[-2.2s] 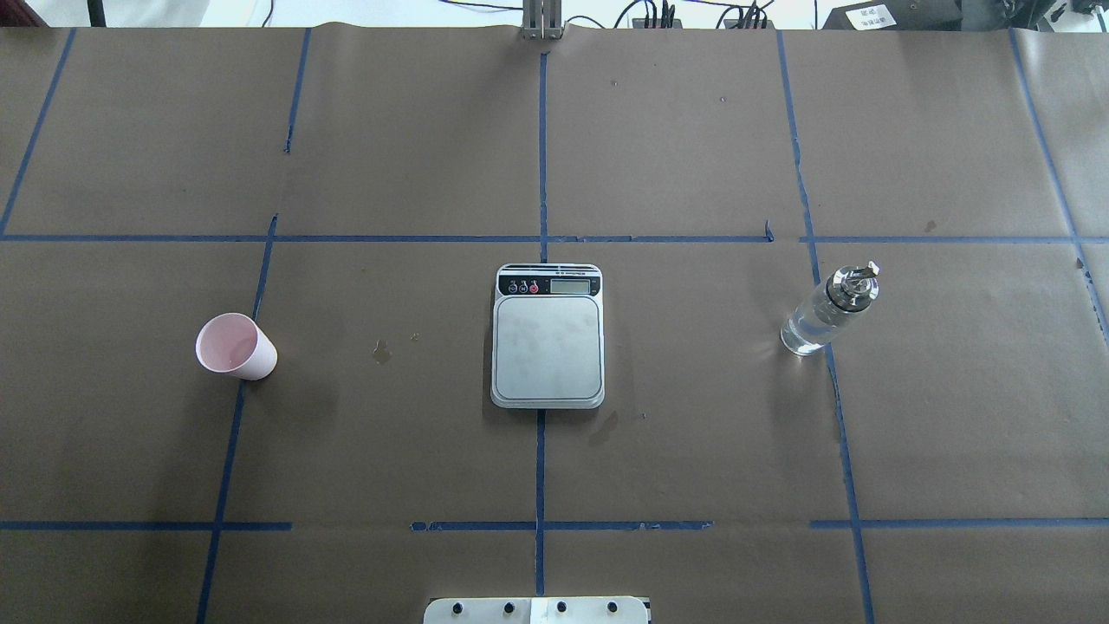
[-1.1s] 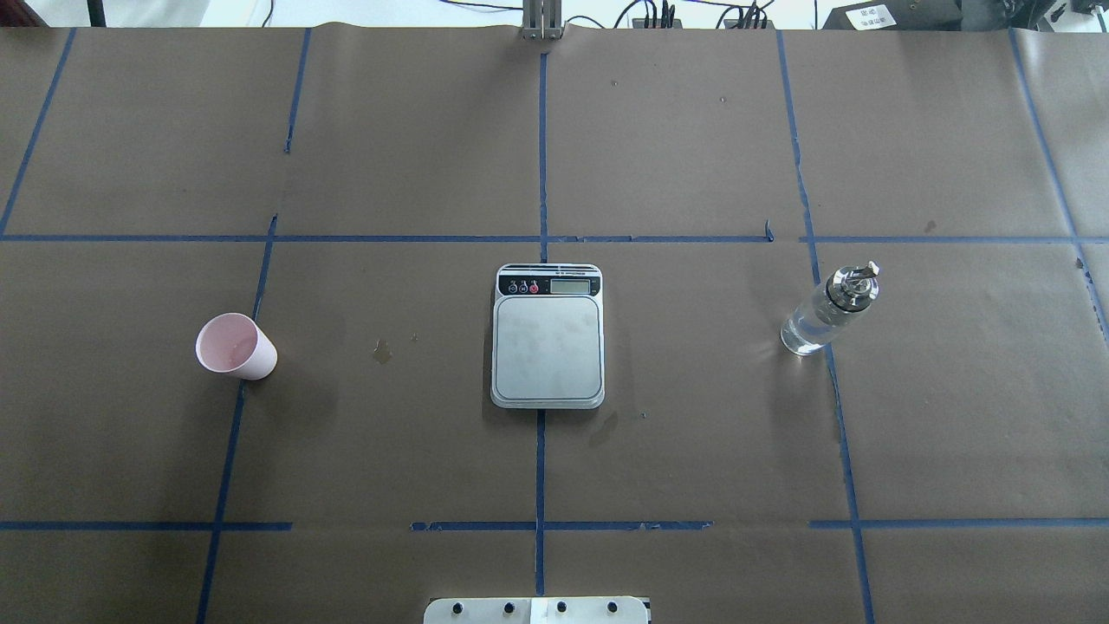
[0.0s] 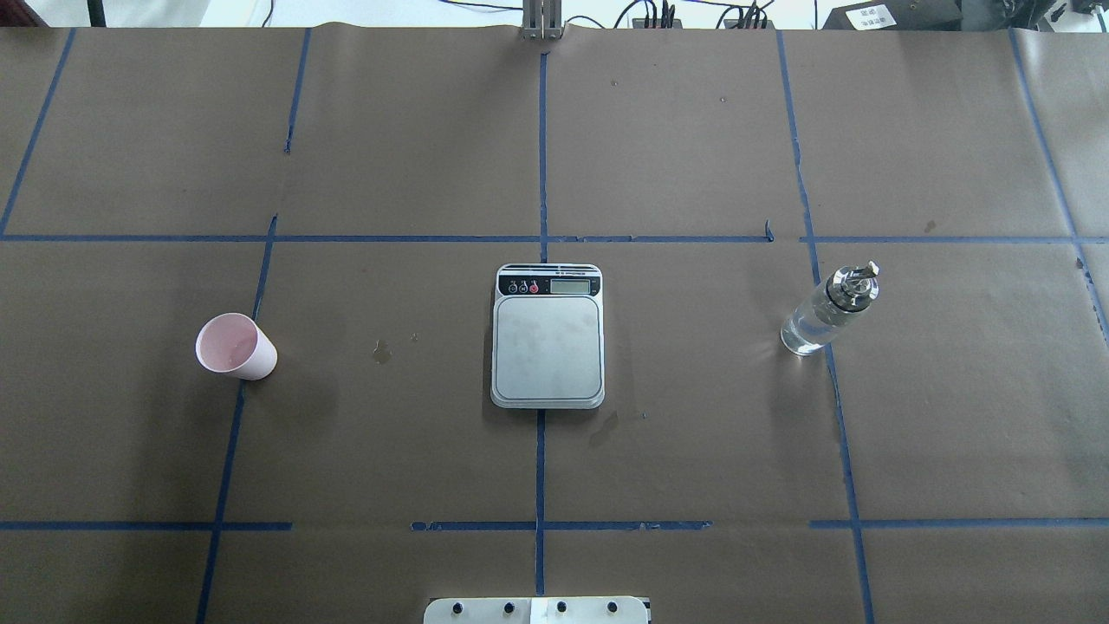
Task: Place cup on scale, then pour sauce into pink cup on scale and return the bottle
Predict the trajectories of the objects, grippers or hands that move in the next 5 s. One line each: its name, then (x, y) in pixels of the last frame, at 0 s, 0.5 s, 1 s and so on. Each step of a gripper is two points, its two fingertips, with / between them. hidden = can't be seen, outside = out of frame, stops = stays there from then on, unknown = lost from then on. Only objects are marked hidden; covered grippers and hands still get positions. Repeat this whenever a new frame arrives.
pink cup: (236, 347) (236, 347) (236, 347) (236, 347) (236, 347) (236, 347) (237, 347) (242, 341) (270, 314) (373, 252) (482, 247)
robot's left gripper: outside outside outside/(8, 226) (83, 274)/(141, 286) (123, 291)/(164, 296) (158, 310)/(194, 314) (178, 318)/(211, 321) (200, 324)/(202, 324) (215, 301)/(217, 301) (317, 239)/(319, 239) (440, 225)/(442, 225)

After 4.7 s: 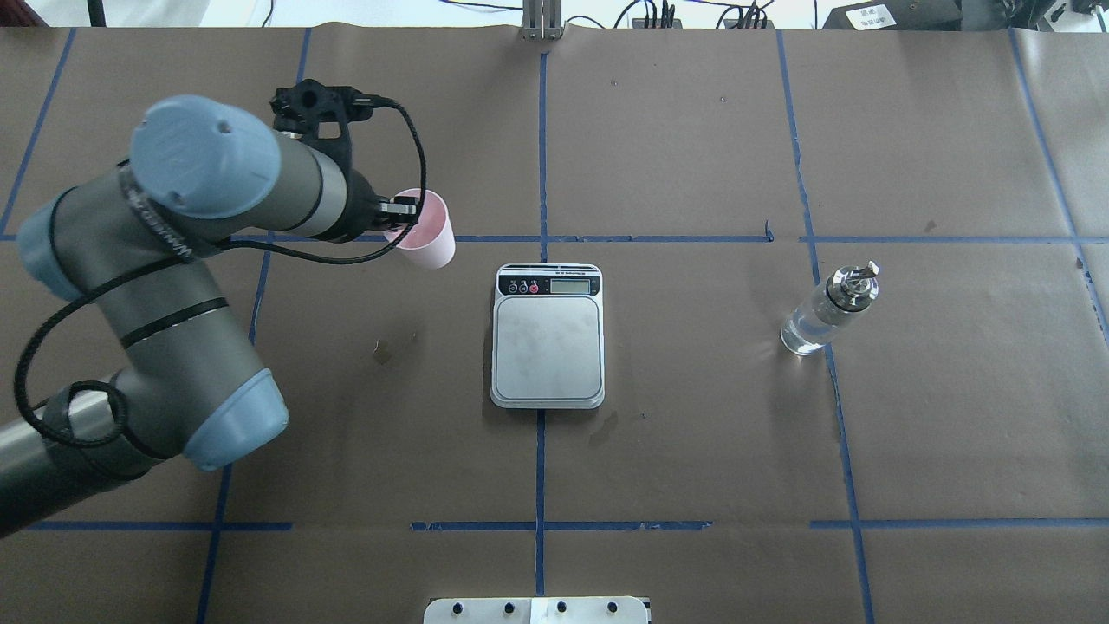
pink cup: (423, 229) (514, 262) (539, 304) stops
robot's left gripper: (368, 217)/(370, 218) (477, 251)/(479, 251) (504, 294)/(506, 294) (498, 302)/(518, 302) (464, 299)/(532, 302) (351, 207)/(425, 226) (63, 77)/(142, 117) outside outside outside outside
robot's right gripper: outside outside outside outside outside outside (1049, 210)/(1103, 214) (944, 245)/(1011, 252) (841, 324)/(916, 326) (791, 358)/(864, 355) (788, 352)/(855, 348)

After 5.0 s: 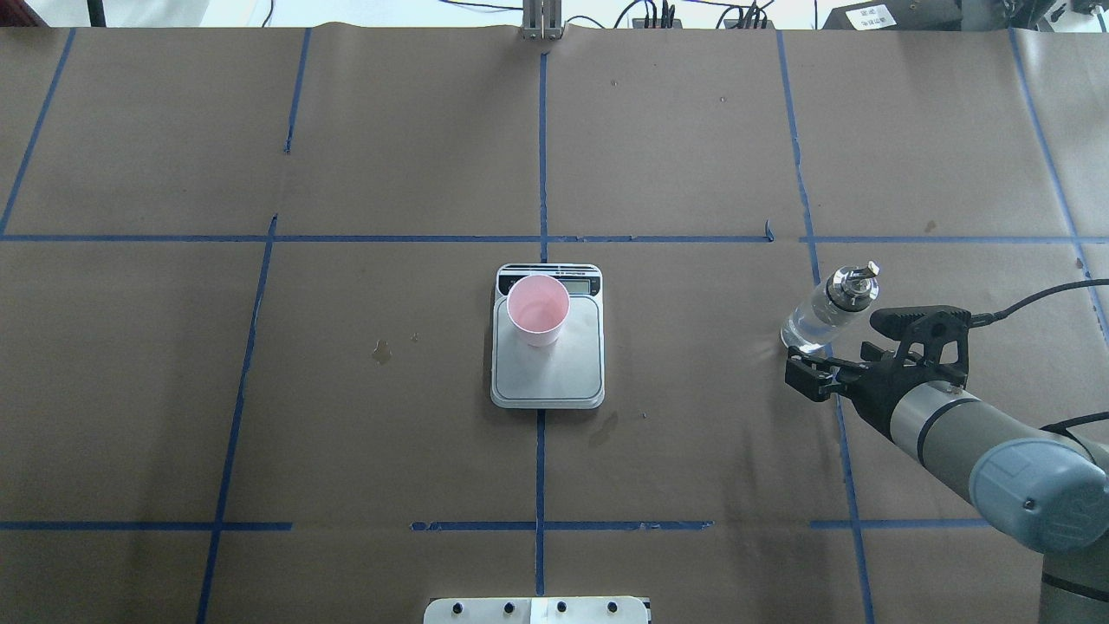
clear glass bottle with metal spout: (828, 312) (828, 312) (828, 312) (828, 312) (828, 312) (828, 312) (828, 312) (828, 309) (829, 300) (826, 286) (816, 269)
robot's right gripper: (788, 352)/(854, 348) (788, 346)/(852, 342) (788, 345)/(851, 342) (780, 337)/(843, 332) (787, 327)/(851, 322) (787, 320)/(851, 315) (786, 313)/(851, 309) (785, 309)/(849, 305) (791, 295)/(837, 293) (790, 282)/(837, 276) (797, 260)/(846, 243)

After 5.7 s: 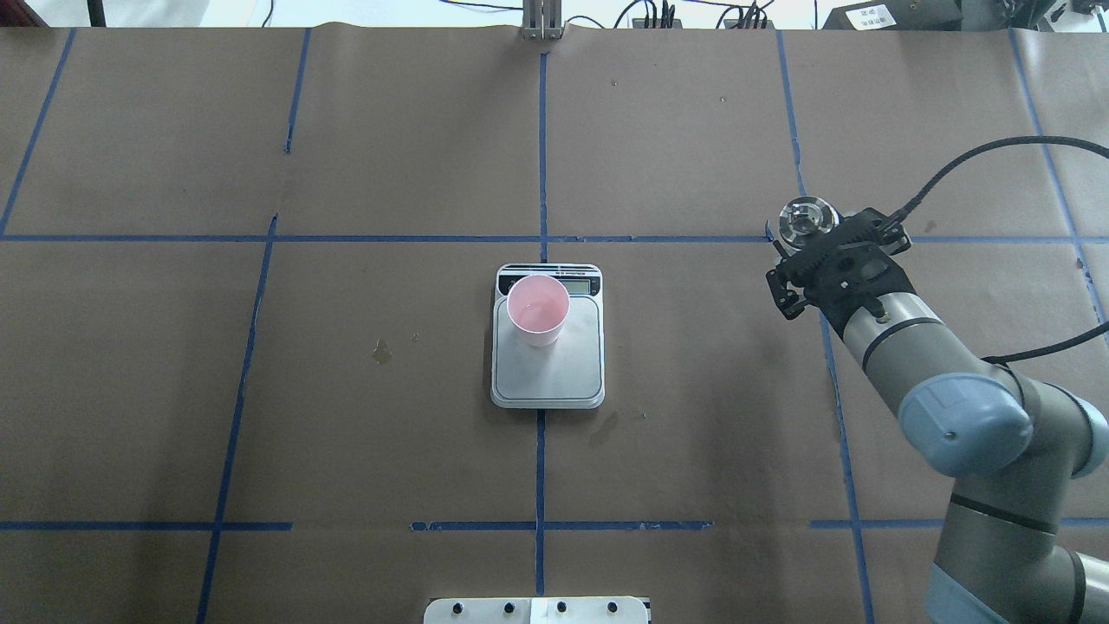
clear glass bottle with metal spout: (802, 246) (742, 249) (682, 252) (638, 252) (648, 238) (655, 233) stops
robot's right gripper: (784, 243)/(830, 215) (699, 249)/(735, 213) (644, 259)/(657, 220) (639, 255)/(641, 217) (650, 239)/(647, 201) (661, 232)/(655, 195) stops

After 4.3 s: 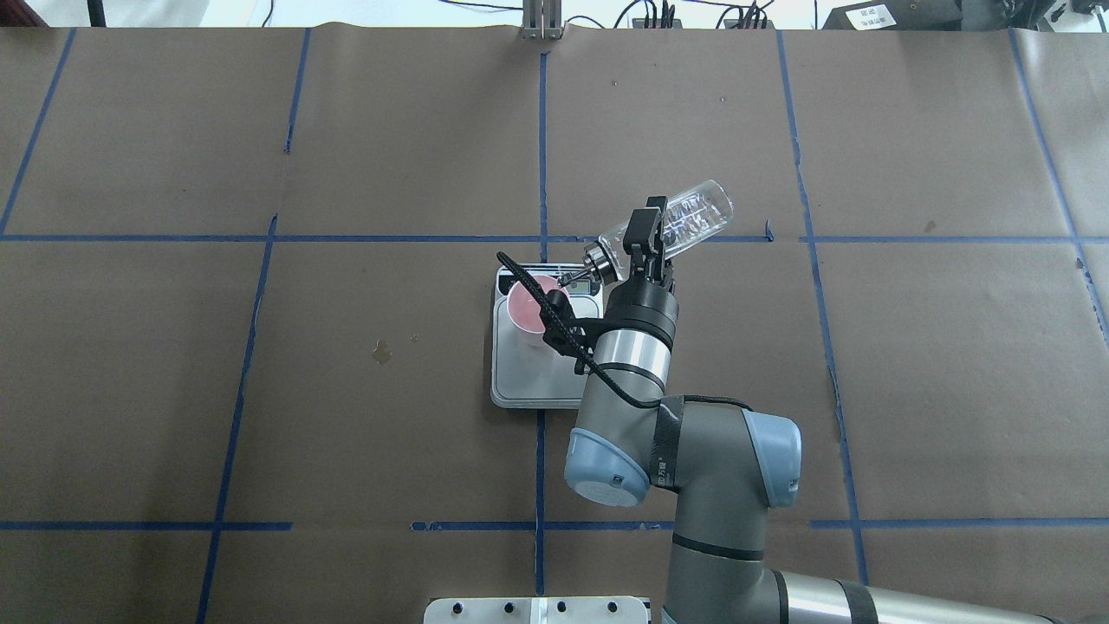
clear glass bottle with metal spout: (659, 231) (657, 229) (660, 239) (655, 252) (686, 275) (770, 295) (808, 303) (815, 306) stops
robot's right gripper: (665, 231)/(658, 194) (662, 230)/(658, 193) (656, 234)/(668, 195) (647, 257)/(688, 225) (640, 281)/(691, 267) (723, 294)/(771, 286) (769, 303)/(814, 296) (773, 305)/(818, 299) (780, 305)/(825, 299) stops

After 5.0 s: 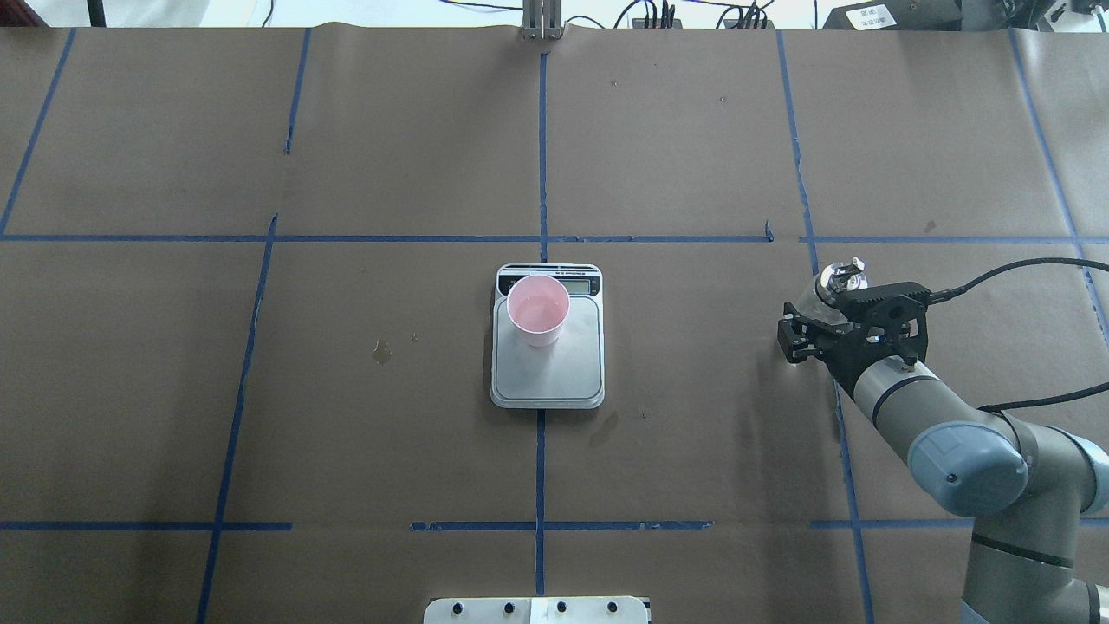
robot's right gripper: (784, 305)/(829, 299) (783, 306)/(832, 299) (777, 310)/(841, 300) (780, 311)/(844, 302) (788, 326)/(851, 317) (797, 349)/(860, 338) (866, 370)/(928, 356) (1000, 304)/(1062, 288) outside outside outside

